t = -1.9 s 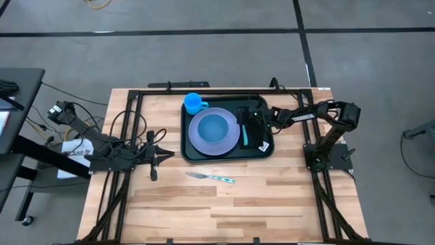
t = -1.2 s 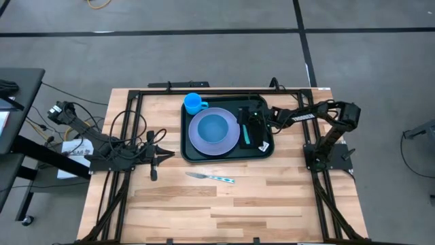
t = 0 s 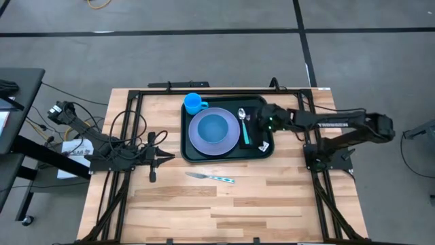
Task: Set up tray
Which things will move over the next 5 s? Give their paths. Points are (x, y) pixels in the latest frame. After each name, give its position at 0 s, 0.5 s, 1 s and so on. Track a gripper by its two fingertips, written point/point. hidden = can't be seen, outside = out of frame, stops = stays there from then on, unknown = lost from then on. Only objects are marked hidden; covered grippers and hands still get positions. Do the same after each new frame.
robot's left gripper: (175, 156)/(175, 157) (175, 158)/(175, 159) (175, 158)/(175, 159) (175, 158)/(175, 158) (175, 158)/(175, 158) (171, 169)/(170, 169) (162, 167)/(162, 168) stops
robot's right gripper: (247, 125)/(247, 124) (245, 146)/(245, 145) (229, 149)/(229, 149) (206, 162)/(206, 162) (205, 169)/(205, 169) (206, 173)/(206, 172) (205, 184)/(206, 180) (209, 186)/(210, 182) (207, 182)/(208, 177) stops

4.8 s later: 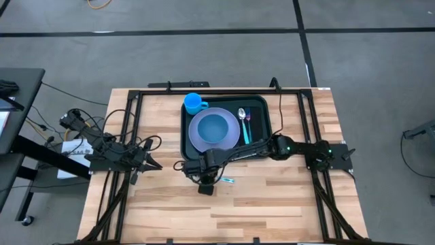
robot's right gripper: (208, 181)/(209, 176) (208, 180)/(209, 176) (208, 178)/(208, 177) (208, 178)/(208, 178) (207, 179)/(207, 179) (207, 180)/(207, 180) (212, 183)/(213, 177) (211, 189)/(213, 180) (214, 180)/(214, 179) (212, 179)/(212, 179) (215, 184)/(215, 184)

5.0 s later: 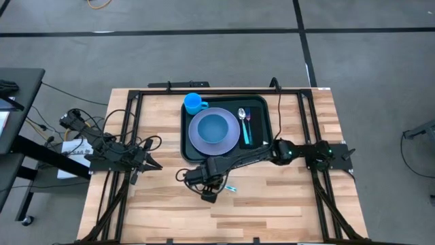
knife with blue patterned handle: (213, 182) (220, 185) (227, 177) (229, 171) (227, 157) (227, 137) (230, 122) (247, 123) (263, 124) (258, 119) (257, 120)
robot's right gripper: (215, 184)/(215, 184) (222, 187)/(222, 187) (228, 178)/(228, 177) (228, 173)/(228, 172) (225, 155)/(225, 155) (226, 127)/(226, 127) (231, 122)/(231, 121) (264, 124)/(264, 124) (263, 124)/(264, 124) (254, 120)/(254, 120) (256, 119)/(256, 119)

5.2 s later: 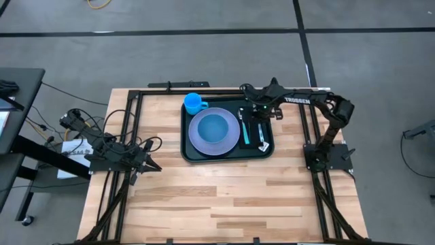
robot's left gripper: (162, 170)/(161, 171) (162, 170)/(161, 171) (162, 170)/(161, 171) (162, 170)/(161, 171) (162, 170)/(161, 171) (162, 170)/(161, 171) (163, 166)/(163, 166) (168, 159)/(168, 160) (166, 164)/(166, 165) stops
robot's right gripper: (257, 123)/(258, 123) (255, 123)/(255, 123) (255, 125)/(256, 125) (255, 127)/(256, 127) (253, 128)/(257, 128) (251, 123)/(256, 123) (257, 116)/(261, 116) (253, 130)/(256, 129) (240, 131)/(242, 127) (253, 125)/(252, 120) (270, 141)/(268, 135)

